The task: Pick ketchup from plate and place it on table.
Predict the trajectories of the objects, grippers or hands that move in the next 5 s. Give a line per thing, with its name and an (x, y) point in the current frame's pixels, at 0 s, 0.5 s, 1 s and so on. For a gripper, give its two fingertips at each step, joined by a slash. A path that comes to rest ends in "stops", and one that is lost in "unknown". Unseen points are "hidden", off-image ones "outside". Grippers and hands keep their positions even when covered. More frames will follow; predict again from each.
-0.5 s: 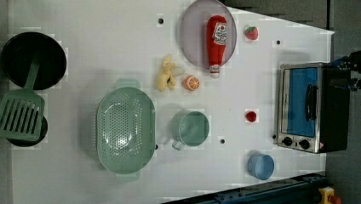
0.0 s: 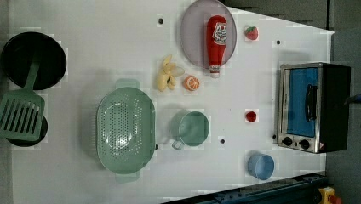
red plush ketchup bottle: (216, 43) (216, 43) (216, 43) (216, 43) (216, 43) (216, 41) (216, 37) (223, 35) (256, 36) (310, 50) (309, 81)
black robot gripper: (344, 103)/(347, 100) (306, 90)/(315, 91) (268, 78)/(282, 82) (233, 66)/(251, 72) (218, 55)/(230, 56) (208, 47)/(217, 47) (204, 44)/(214, 45) (210, 41)/(219, 43) (241, 41)/(251, 43) (293, 53)/(301, 55) (292, 84)/(300, 84)

